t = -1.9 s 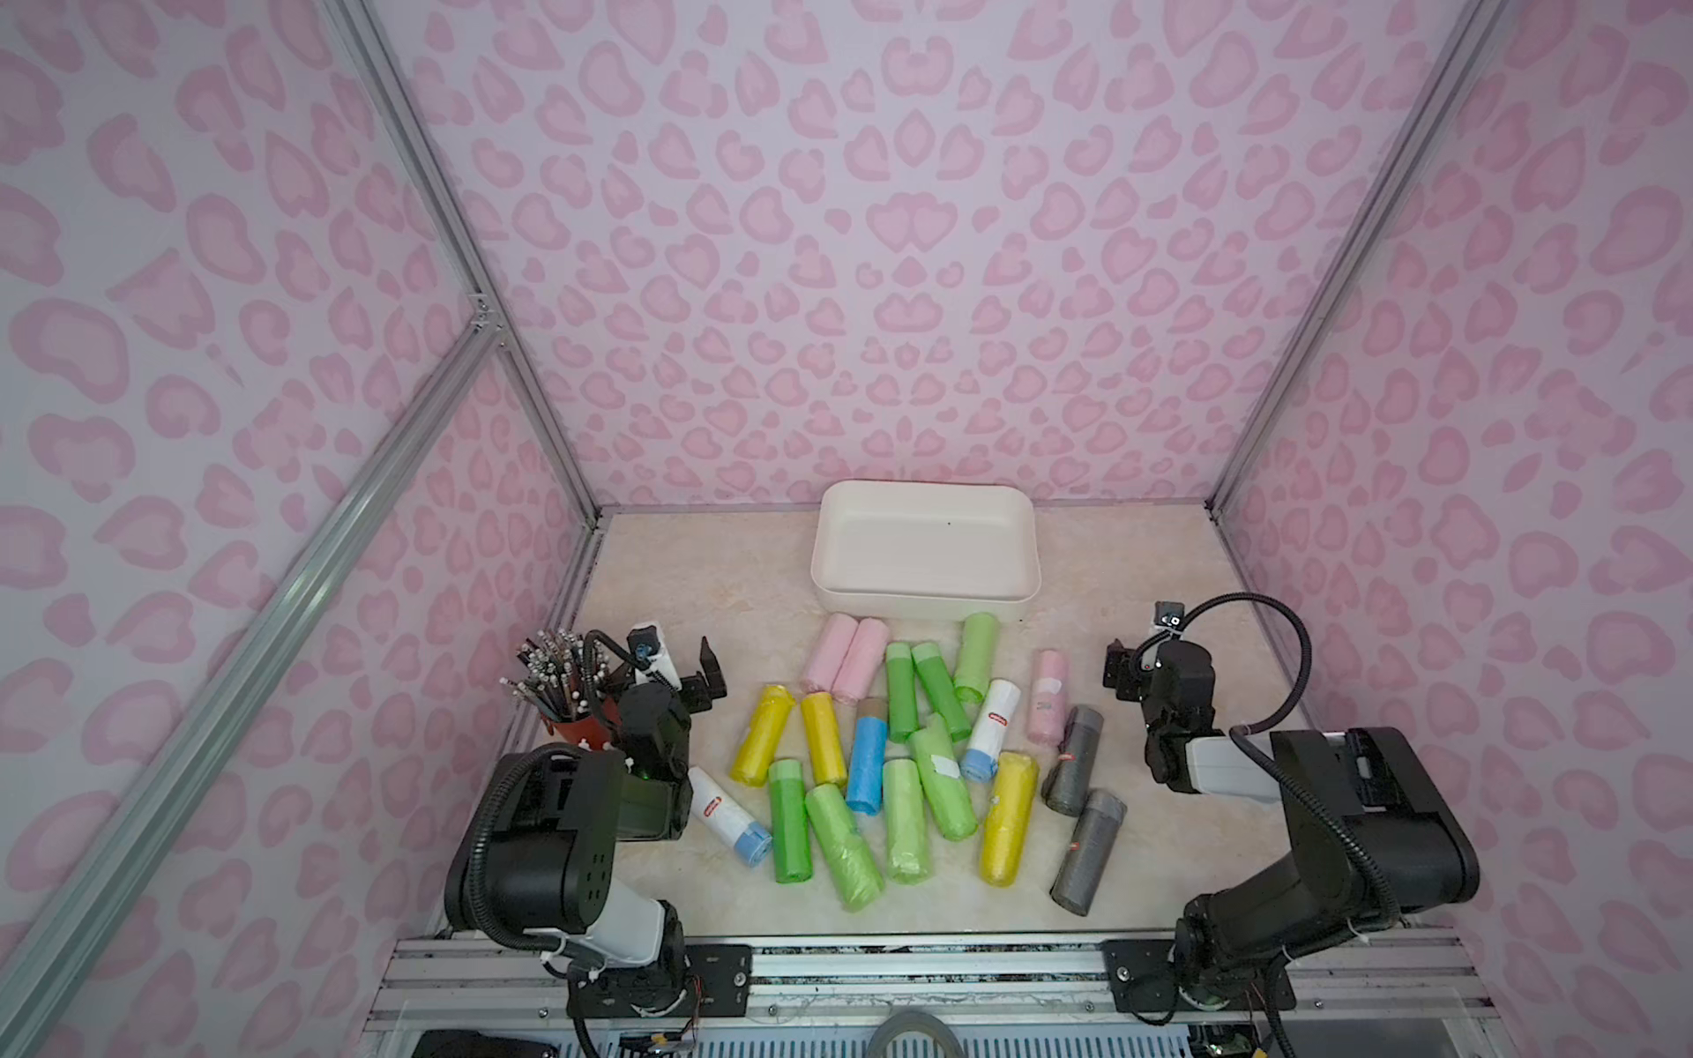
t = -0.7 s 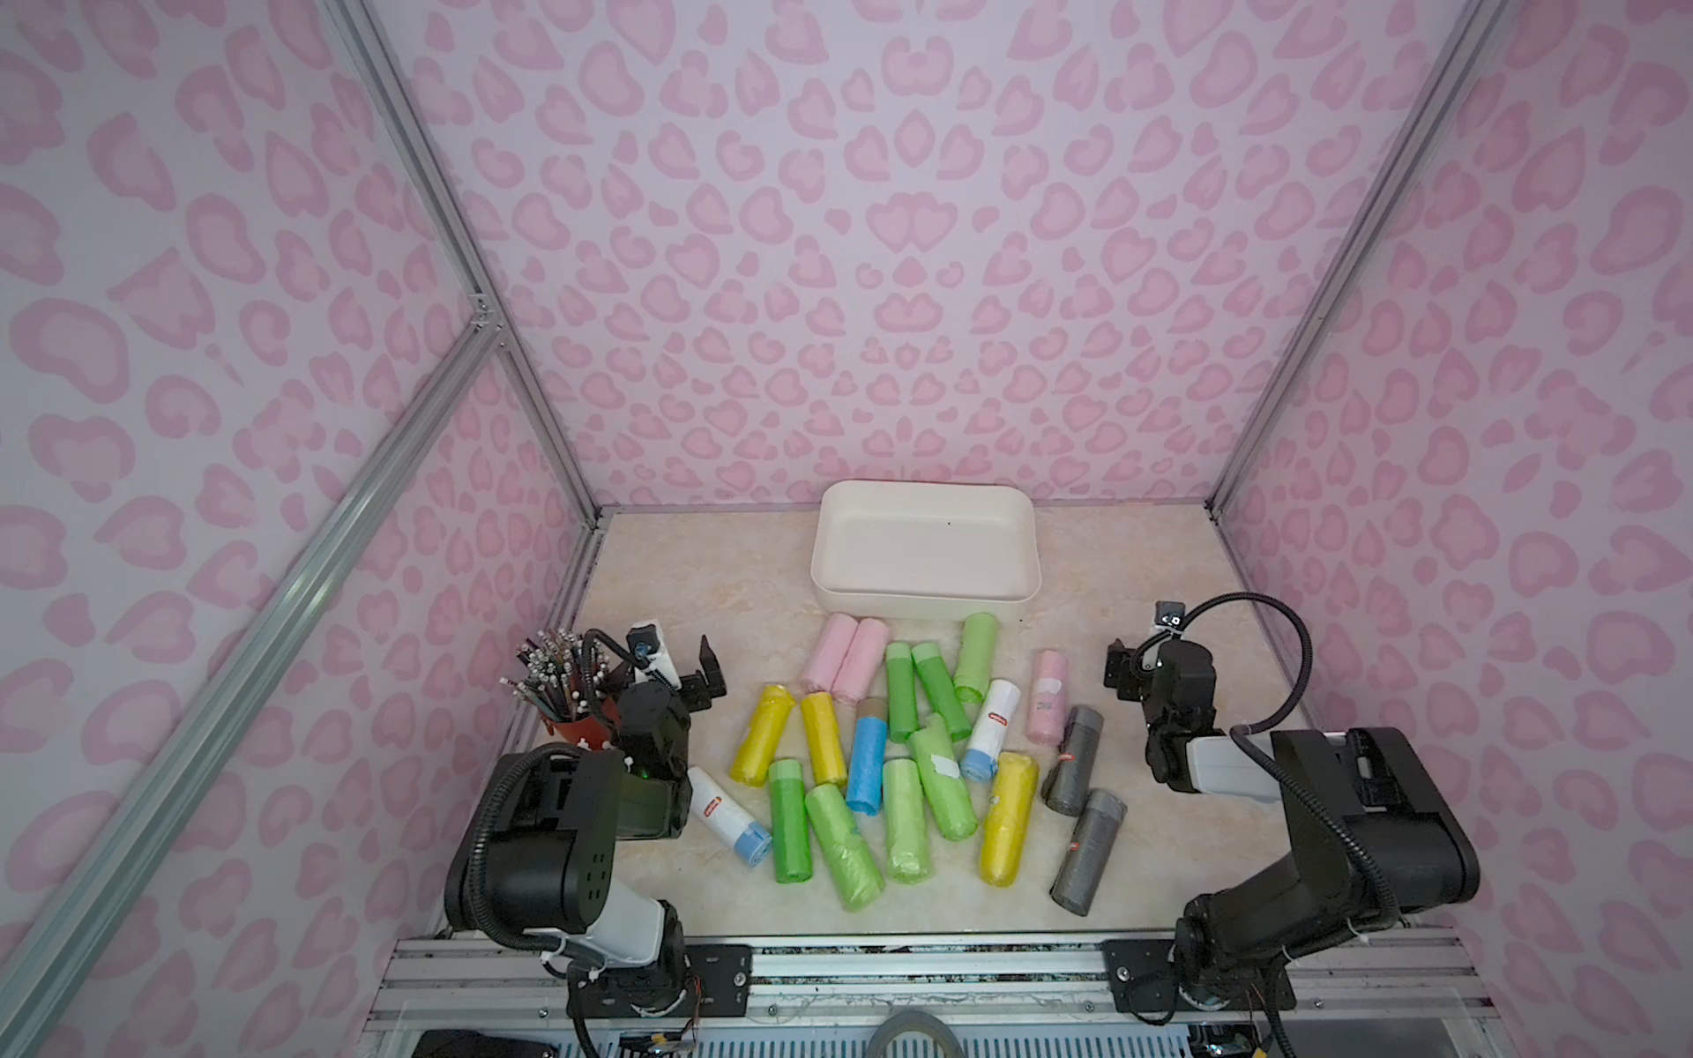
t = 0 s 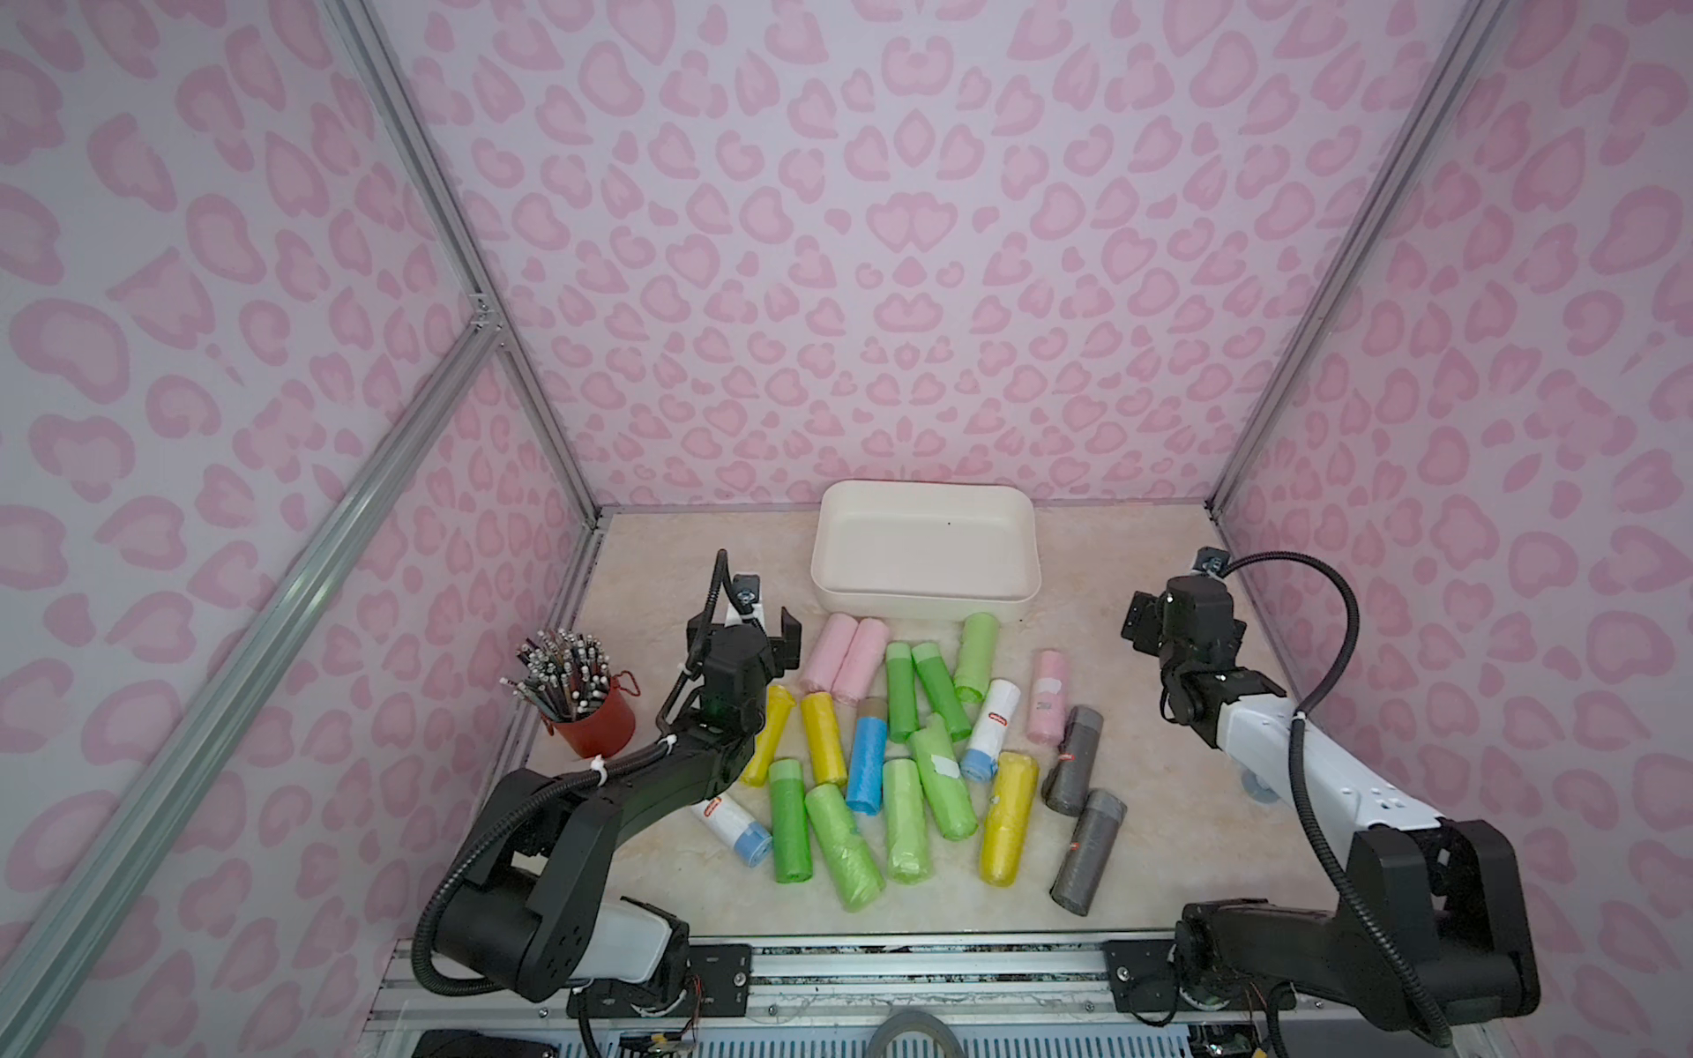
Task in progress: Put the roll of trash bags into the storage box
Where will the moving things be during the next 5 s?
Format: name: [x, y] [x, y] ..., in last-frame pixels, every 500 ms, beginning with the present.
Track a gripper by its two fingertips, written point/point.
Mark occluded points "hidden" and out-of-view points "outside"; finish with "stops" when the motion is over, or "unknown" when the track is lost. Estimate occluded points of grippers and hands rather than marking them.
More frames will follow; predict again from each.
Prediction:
gray trash bag roll: [1087, 852] [1087, 852] [1087, 852] [1087, 852] [1087, 852] [1086, 843] [1081, 798] [1076, 753] [1060, 665] [1028, 578] [1006, 546]
left gripper: [722, 611]/[786, 608] [788, 632]/[854, 630] [823, 637]/[881, 635] [814, 647]/[870, 644] [797, 654]/[855, 651] [790, 656]/[846, 653] [787, 654]/[844, 648] [784, 651]/[842, 644] [770, 655]/[827, 647] [747, 668]/[803, 657] [731, 674]/[786, 661]
right gripper: [1132, 598]/[1182, 603] [1119, 667]/[1161, 680] [1111, 733]/[1151, 749] [1092, 793]/[1136, 811] [1068, 828]/[1117, 843] [1063, 830]/[1110, 842] [1061, 786]/[1102, 796] [1059, 742]/[1095, 749] [1044, 653]/[1078, 659] [1012, 567]/[1045, 570] [990, 537]/[1022, 537]

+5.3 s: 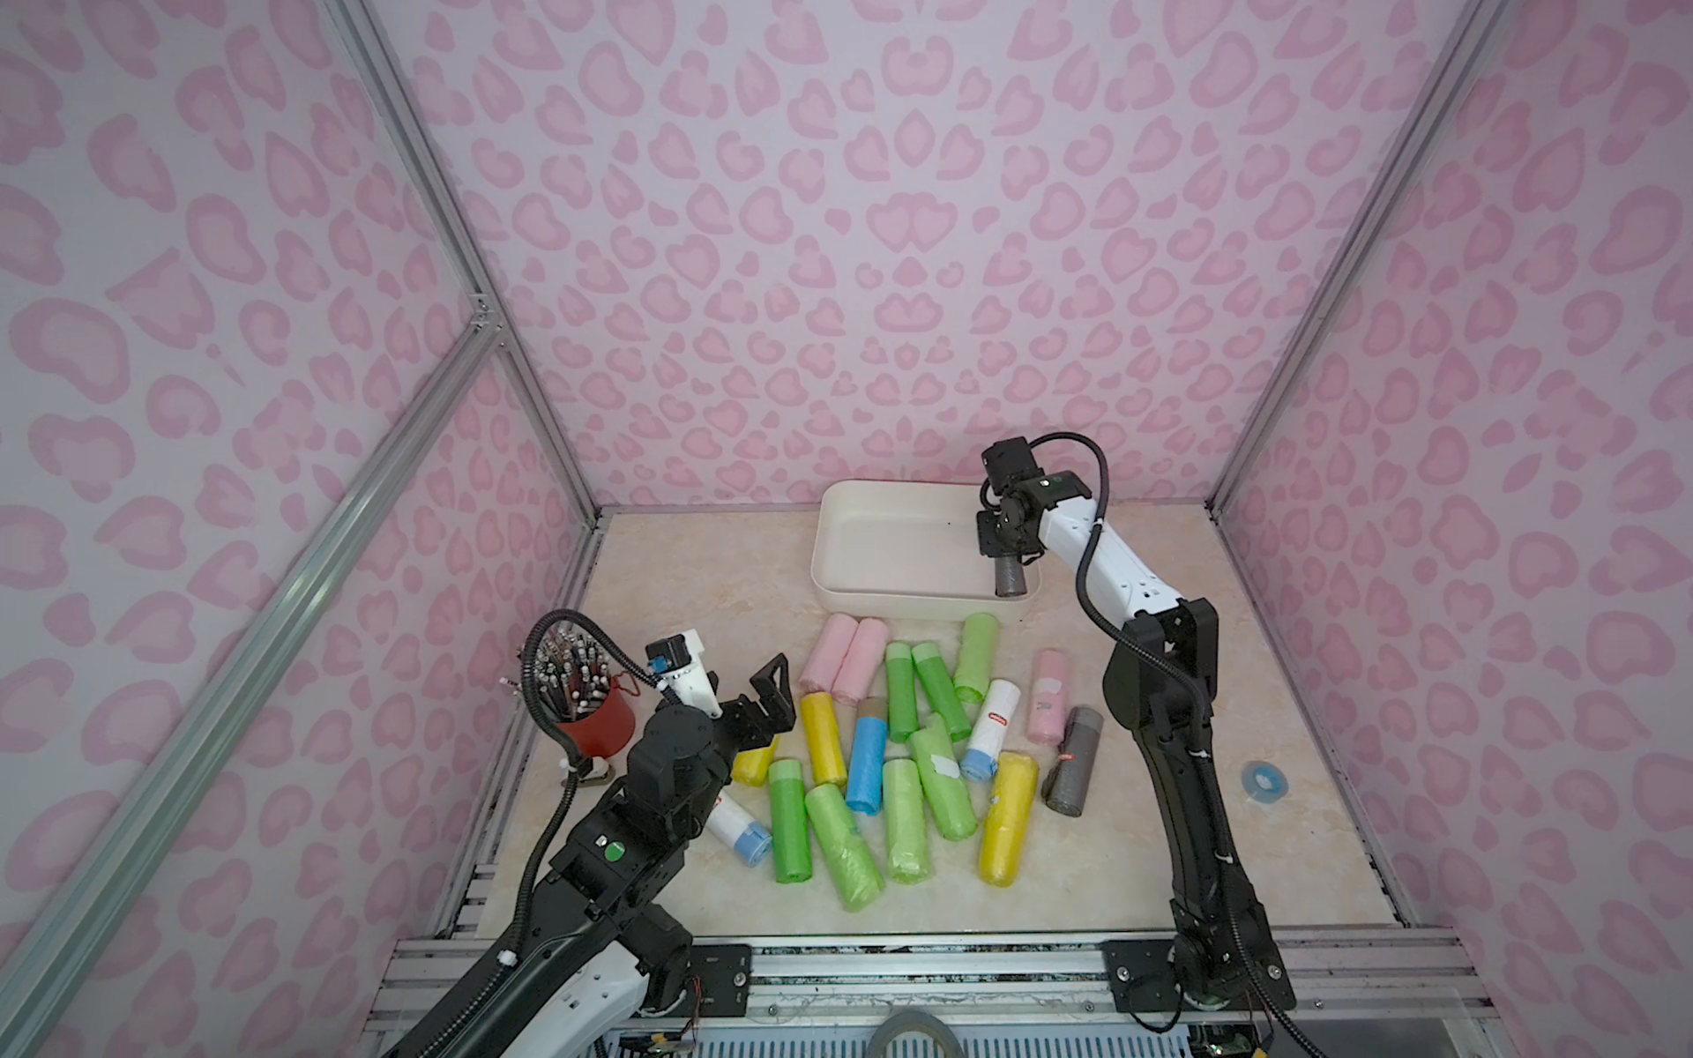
left gripper: [727, 669]/[783, 656] [733, 659]/[791, 648] [730, 651]/[788, 641] [716, 658]/[771, 647] [704, 685]/[757, 672] [706, 727]/[757, 712] [732, 782]/[782, 758] [728, 806]/[782, 770] [718, 816]/[768, 778] [714, 820]/[756, 788] [714, 820]/[745, 797]
right gripper: [992, 550]/[1024, 550] [997, 555]/[1029, 555] [989, 524]/[1036, 527] [1000, 557]/[1042, 561] [997, 643]/[1037, 652] [984, 672]/[1026, 682] stops

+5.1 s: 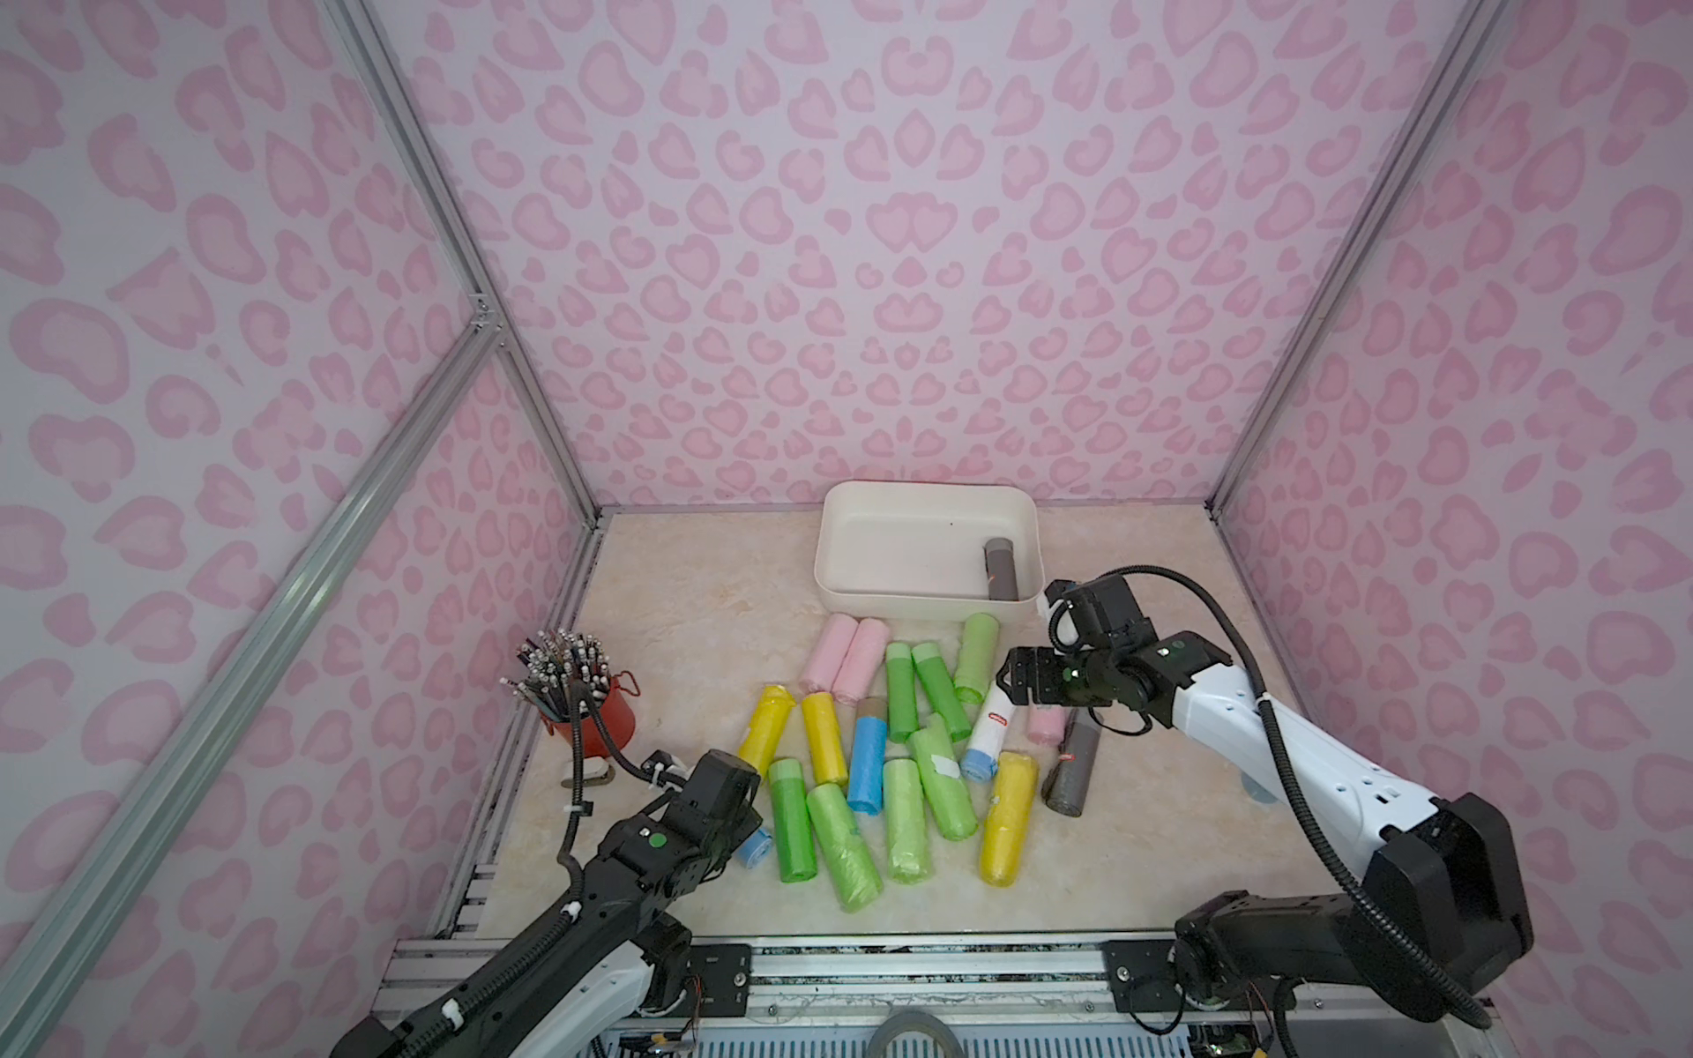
white and blue trash bag roll: [730, 815] [730, 803] [743, 769] [785, 703] [843, 629] [854, 560] [857, 534] [855, 556] [850, 567] [842, 567] [836, 566]
left gripper: [714, 820]/[743, 799] [716, 811]/[745, 789] [730, 775]/[760, 754] [770, 705]/[802, 688] [827, 627]/[858, 616] [841, 555]/[870, 552] [846, 529]/[873, 532] [845, 549]/[871, 551] [841, 554]/[876, 558] [841, 544]/[886, 549] [842, 546]/[892, 549]
right gripper: [997, 677]/[1040, 688] [997, 677]/[1040, 688] [994, 680]/[1036, 691] [994, 681]/[1036, 691] [997, 673]/[1039, 686] [1010, 672]/[1052, 685] [1011, 680]/[1053, 693] [1009, 683]/[1051, 697] [1008, 685]/[1050, 698] [1014, 688]/[1056, 701] [1028, 693]/[1070, 707]

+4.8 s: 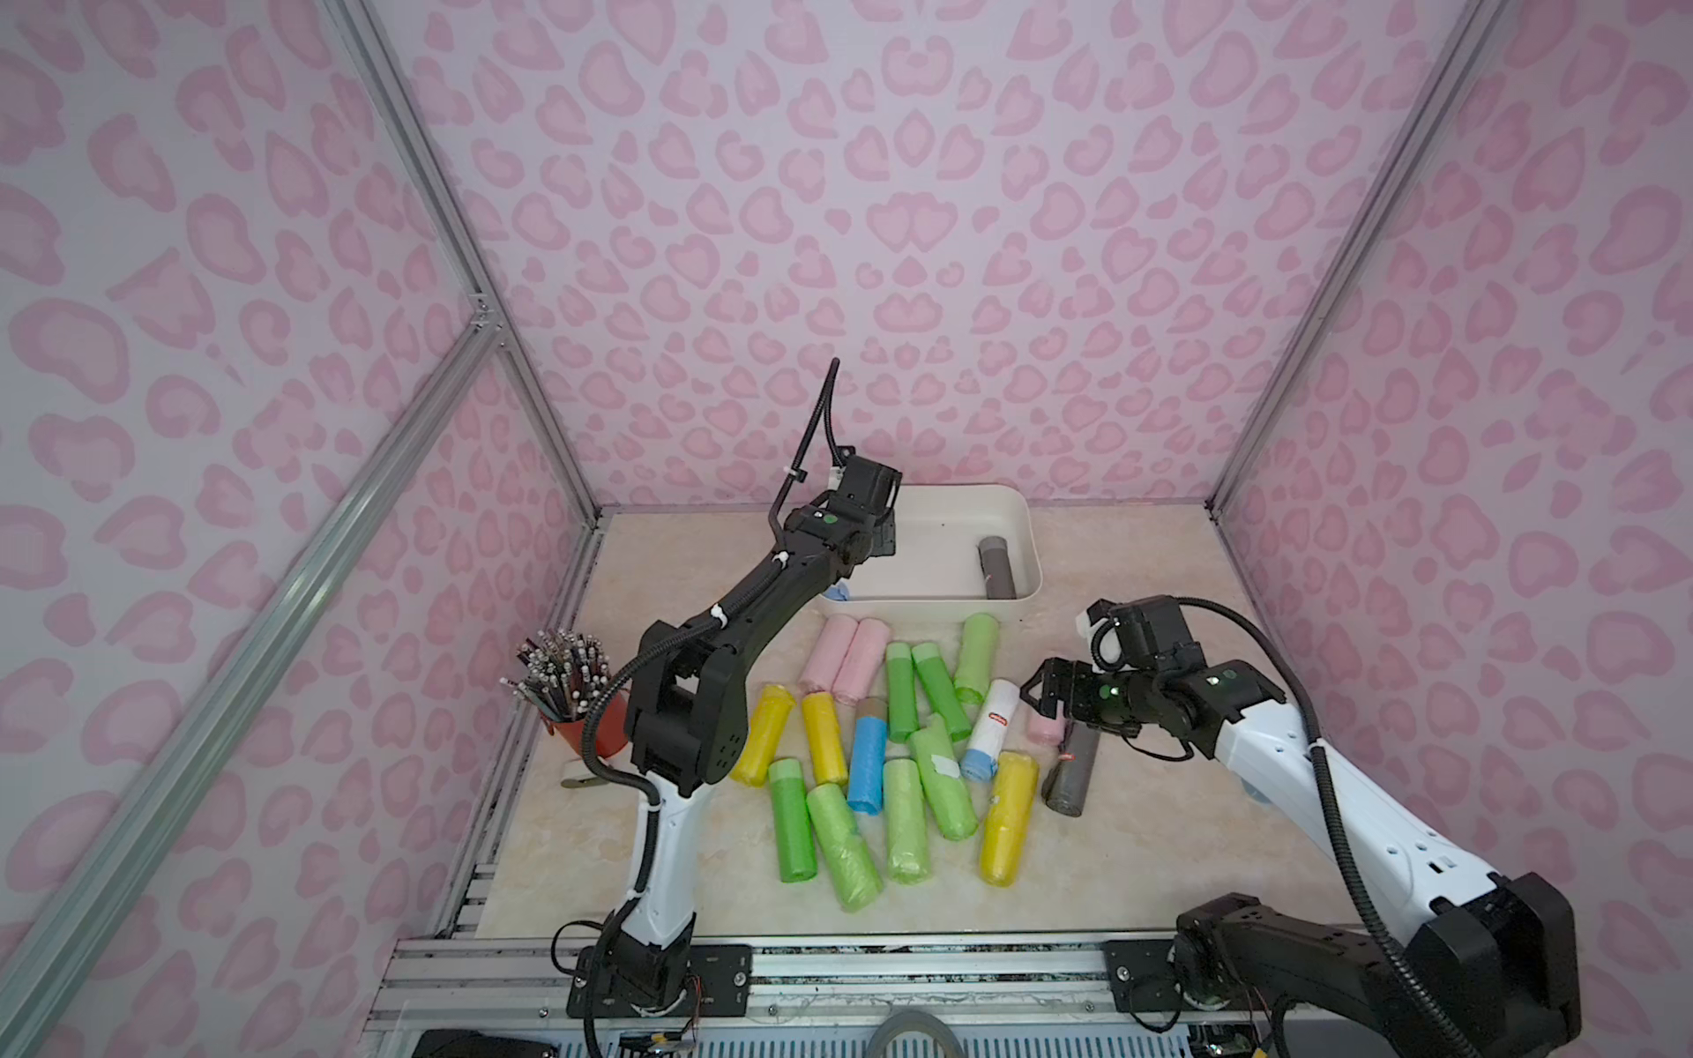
gray trash bag roll: [1071, 759] [1071, 759] [1071, 759] [1072, 759] [1077, 761] [1082, 762] [1077, 743] [1059, 696] [1041, 648] [1016, 579] [976, 550]
left gripper: [844, 537]/[892, 542] [839, 559]/[892, 560] [844, 609]/[897, 606] [850, 650]/[902, 645] [852, 645]/[905, 641] [854, 640]/[907, 638] [851, 644]/[904, 640] [841, 655]/[895, 648] [832, 665]/[887, 656] [812, 664]/[870, 653] [807, 661]/[862, 653]
right gripper: [1021, 690]/[1063, 704] [1039, 698]/[1081, 711] [1048, 724]/[1093, 737] [1057, 746]/[1103, 759] [1062, 749]/[1103, 759] [1068, 751]/[1103, 759] [1062, 732]/[1096, 740] [1045, 685]/[1078, 693] [1028, 638]/[1060, 646] [1003, 569]/[1034, 574] [963, 542]/[995, 545]

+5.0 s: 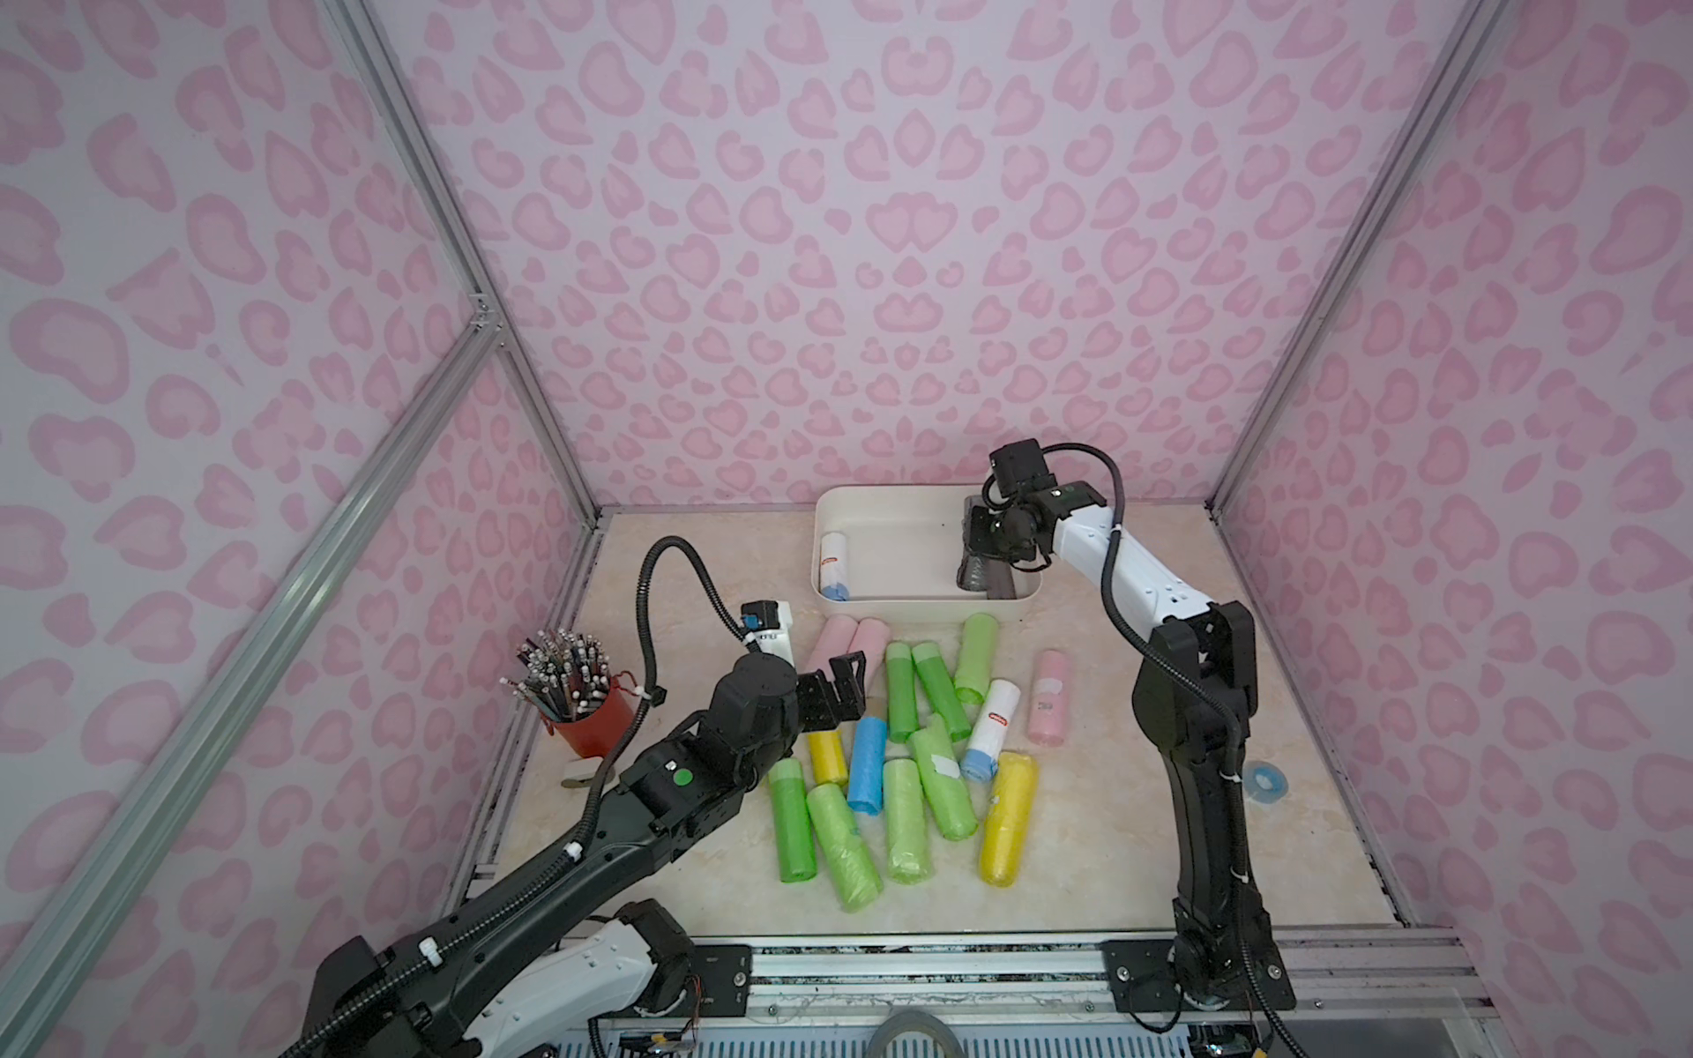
green trash bag roll: [791, 820] [791, 820] [791, 820] [791, 820] [791, 820] [791, 820] [787, 822] [788, 815] [798, 781] [810, 738] [823, 696]
left gripper: [807, 661]/[862, 653] [817, 653]/[873, 648] [814, 651]/[870, 646] [770, 658]/[819, 650] [760, 710]/[808, 700] [763, 775]/[813, 767] [762, 809]/[811, 804] [770, 812]/[807, 807] [780, 777]/[817, 773] [794, 734]/[829, 730] [807, 690]/[841, 688]
right gripper: [963, 542]/[995, 545] [958, 545]/[987, 548] [958, 550]/[998, 553] [962, 545]/[1004, 550] [948, 560]/[992, 567] [938, 563]/[985, 573] [932, 561]/[980, 572] [931, 561]/[979, 571] [947, 577]/[994, 588] [967, 596]/[1013, 609] [987, 616]/[1032, 630]

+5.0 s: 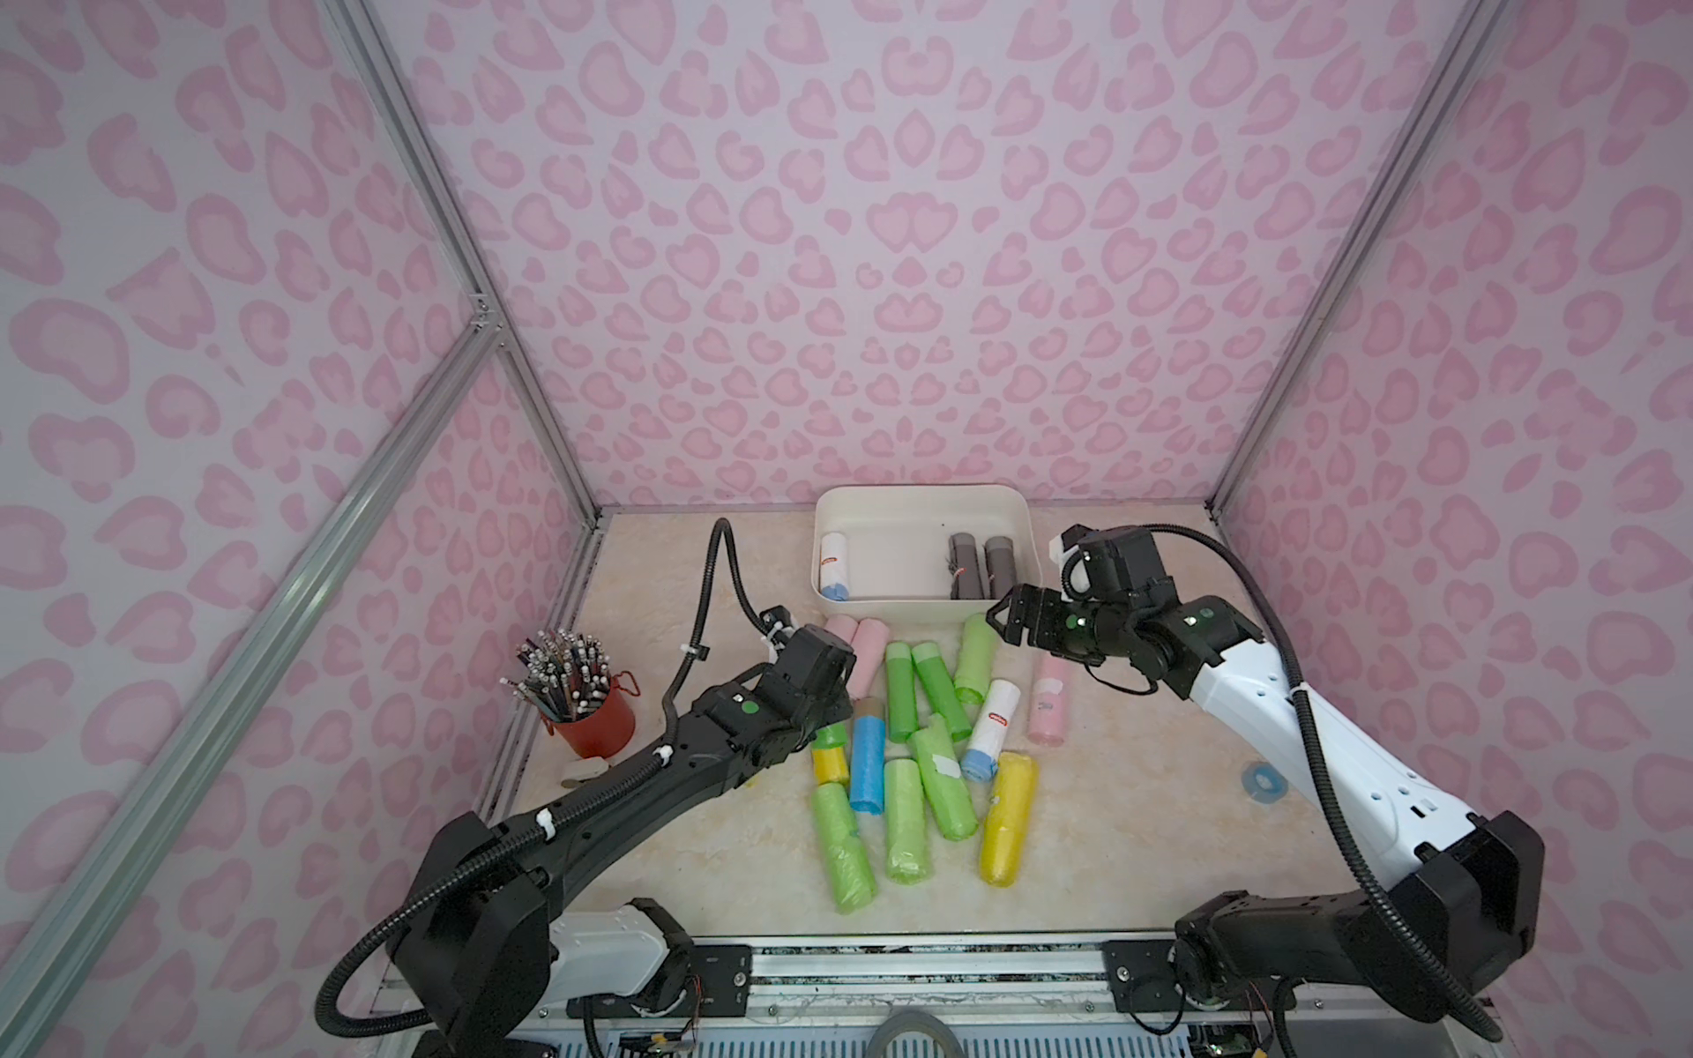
green trash bag roll: [823, 696] [844, 607] [867, 560] [871, 546] [865, 553] stops
left gripper: [807, 690]/[841, 688] [829, 602]/[861, 600] [853, 554]/[882, 555] [859, 541]/[887, 544] [854, 548]/[881, 550] [851, 544]/[887, 549] [860, 541]/[904, 546] [861, 559]/[908, 563] [849, 592]/[900, 593] [838, 624]/[892, 623] [833, 643]/[889, 640]
right gripper: [987, 616]/[1032, 630] [1005, 637]/[1049, 650] [1017, 658]/[1059, 671] [1021, 668]/[1063, 681] [1021, 673]/[1063, 686] [1023, 676]/[1065, 689] [1032, 685]/[1074, 698] [1038, 691]/[1081, 704] stops

